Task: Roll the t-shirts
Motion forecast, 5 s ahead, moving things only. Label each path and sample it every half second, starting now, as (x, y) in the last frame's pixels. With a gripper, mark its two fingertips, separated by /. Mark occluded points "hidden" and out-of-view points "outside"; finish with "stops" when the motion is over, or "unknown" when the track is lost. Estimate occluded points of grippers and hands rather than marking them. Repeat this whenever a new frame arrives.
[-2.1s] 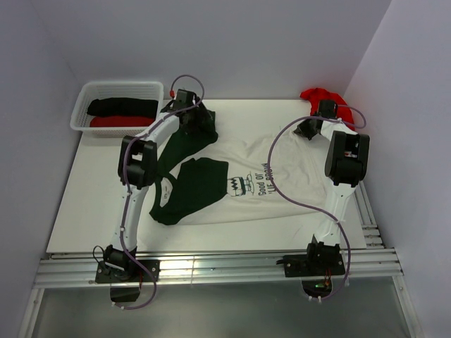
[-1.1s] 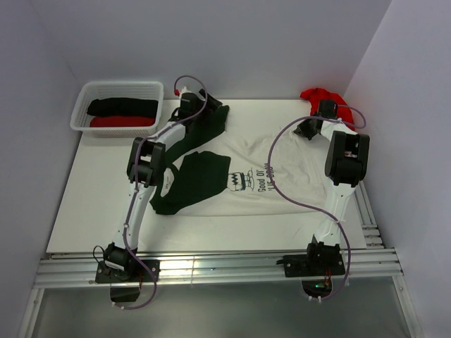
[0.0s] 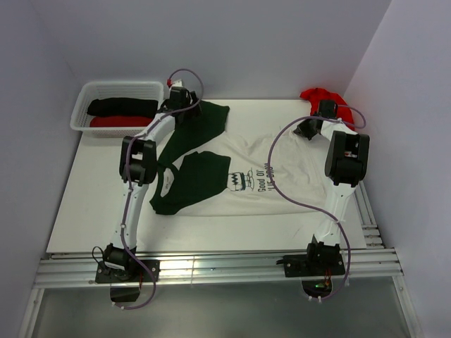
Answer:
white and green printed t-shirt: (238, 169) (238, 169) (238, 169) (236, 169) (233, 167) (233, 168) (233, 170) (233, 172) (233, 175) (234, 178) (235, 180)
robot's left gripper: (183, 117)/(199, 112) (188, 119)/(199, 117) (188, 117)/(190, 117) (182, 115)/(182, 115) (178, 101)/(178, 101) (178, 113)/(178, 113) (176, 115)/(176, 115) (172, 120)/(172, 120) (169, 127)/(169, 127) (168, 140)/(168, 140) (164, 152)/(164, 152)
robot's right gripper: (295, 132)/(295, 132) (294, 132)/(294, 132) (294, 132)/(294, 132) (294, 132)/(294, 132) (295, 130)/(295, 130) (299, 129)/(299, 129) (306, 136)/(306, 136) (312, 138)/(312, 138) (314, 145)/(314, 145) (314, 155)/(314, 155) (313, 165)/(313, 165)

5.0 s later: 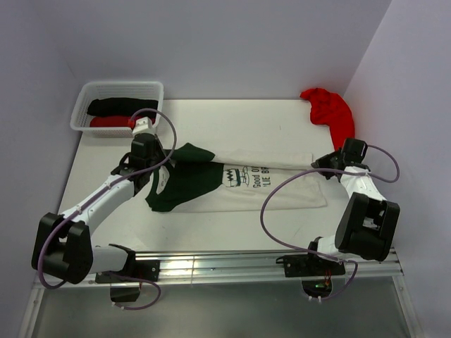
robot's left gripper: (164, 151)/(164, 151) (168, 172)/(168, 172) (175, 188)/(175, 188) (174, 194)/(174, 194) (165, 202)/(182, 195) (157, 183)/(176, 173) (150, 175)/(167, 163) (150, 175)/(166, 162) (150, 177)/(166, 164) (147, 178)/(163, 165) (151, 183)/(167, 172)
robot's right gripper: (313, 164)/(313, 164) (311, 176)/(311, 176) (314, 181)/(314, 181) (315, 183)/(315, 183) (320, 182)/(321, 186) (288, 148)/(297, 155) (217, 142)/(227, 142) (188, 153)/(197, 150) (186, 161)/(193, 158) (191, 165)/(191, 165) (200, 173)/(200, 173)

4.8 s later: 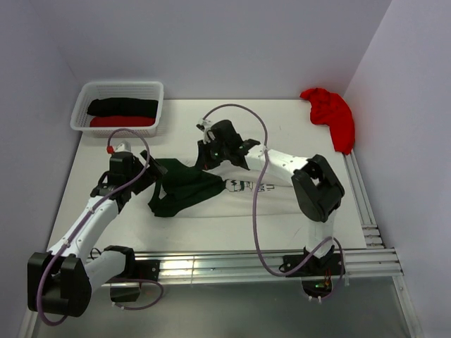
robot's left gripper: (149, 182)/(165, 170) (153, 184)/(169, 173) (160, 186)/(175, 175) (168, 182)/(182, 172) (173, 175)/(187, 164) (178, 176)/(190, 165) (175, 177)/(188, 165) (172, 178)/(185, 167) (168, 181)/(182, 170) (167, 182)/(181, 171) (164, 179)/(180, 168)
robot's right gripper: (196, 167)/(196, 167) (209, 187)/(209, 187) (217, 195)/(217, 195) (221, 205)/(227, 202) (199, 187)/(205, 185) (190, 189)/(198, 187) (191, 194)/(191, 194) (185, 220)/(188, 218) (184, 207)/(186, 205) (193, 213)/(195, 213) (195, 227)/(197, 226)

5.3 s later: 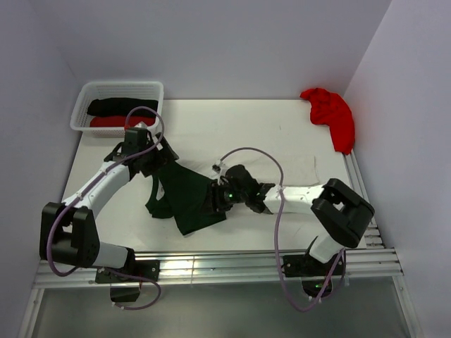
robot's left gripper: (160, 169)/(177, 157) (161, 172)/(176, 161) (159, 171)/(172, 163) (157, 169)/(167, 162) (152, 168)/(161, 162) (155, 171)/(161, 167) (158, 170)/(158, 170) (157, 163)/(157, 163) (156, 153)/(156, 153) stops
robot's right gripper: (199, 211)/(207, 209) (219, 176)/(228, 179) (217, 177)/(225, 181) (218, 178)/(218, 178) (217, 178)/(217, 178) (217, 178)/(217, 178) (217, 178)/(217, 178) (217, 175)/(217, 175) (218, 171)/(218, 171) stops

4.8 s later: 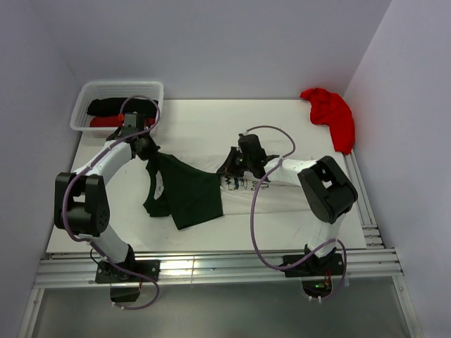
white and green printed t-shirt: (230, 186) (229, 184) (229, 184) (229, 184) (229, 184) (229, 184) (234, 179) (231, 180) (225, 190) (222, 195) (223, 190)
robot's left gripper: (157, 153)/(157, 153) (157, 145)/(157, 145) (157, 152)/(157, 152) (155, 155)/(155, 155) (148, 155)/(158, 149) (171, 186)/(182, 179) (178, 172)/(189, 167) (193, 147)/(204, 145) (217, 143)/(230, 143) (184, 121)/(201, 118) (188, 165)/(201, 161)
robot's right gripper: (218, 172)/(218, 172) (218, 168)/(218, 168) (217, 167)/(217, 167) (219, 172)/(219, 172) (231, 161)/(235, 163) (270, 162)/(270, 162) (282, 177)/(282, 177) (259, 204)/(259, 204) (218, 220)/(227, 220) (248, 170)/(257, 173) (250, 167)/(253, 169)

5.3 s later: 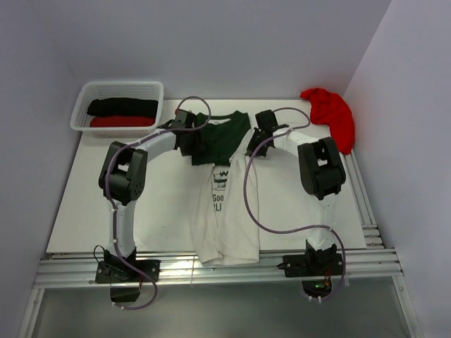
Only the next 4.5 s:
white and green printed t-shirt: (223, 187) (220, 172) (218, 170) (218, 170) (218, 170) (224, 168) stops
robot's left gripper: (194, 154)/(204, 151) (181, 146)/(195, 141) (173, 164)/(190, 159) (181, 152)/(198, 147) (188, 139)/(203, 134) (200, 131)/(215, 127) (196, 137)/(213, 133) (181, 182)/(200, 179) (182, 213)/(201, 208) (192, 222)/(203, 220)
robot's right gripper: (248, 155)/(248, 155) (255, 138)/(262, 143) (251, 172)/(258, 174) (252, 208)/(260, 209) (253, 217)/(256, 218) (259, 222)/(259, 222) (263, 224)/(268, 226) (258, 227)/(265, 227) (253, 229)/(260, 229) (256, 228)/(256, 228)

